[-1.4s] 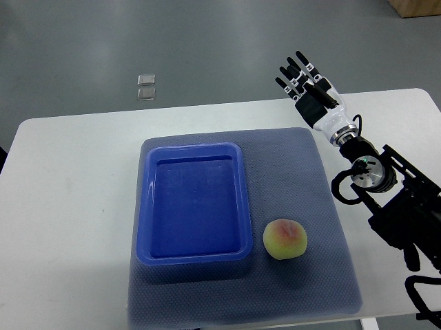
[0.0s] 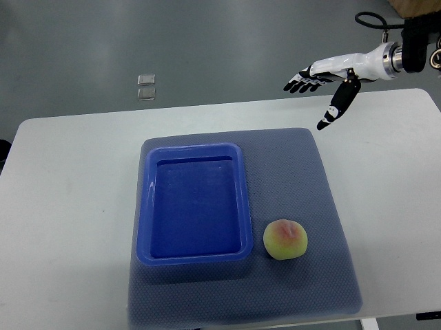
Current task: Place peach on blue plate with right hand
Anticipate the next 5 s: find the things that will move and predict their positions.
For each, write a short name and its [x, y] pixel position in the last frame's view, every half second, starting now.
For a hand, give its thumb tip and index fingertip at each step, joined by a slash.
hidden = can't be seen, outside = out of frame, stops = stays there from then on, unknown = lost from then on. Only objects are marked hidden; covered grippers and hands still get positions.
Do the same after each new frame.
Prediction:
yellow-red peach: [285, 239] [285, 239] [285, 239] [285, 239] [285, 239] [286, 240] [296, 182] [311, 87] [218, 129] [193, 166] [202, 181]
right robot hand: [319, 128]/[285, 89] [312, 184]/[263, 152] [306, 224]/[257, 191] [301, 244]/[256, 208] [297, 259]/[255, 221] [292, 260]/[260, 229] [299, 203]/[268, 174] [314, 112]/[278, 80] [221, 150]/[192, 124] [195, 183]/[172, 161] [203, 197]/[176, 167]

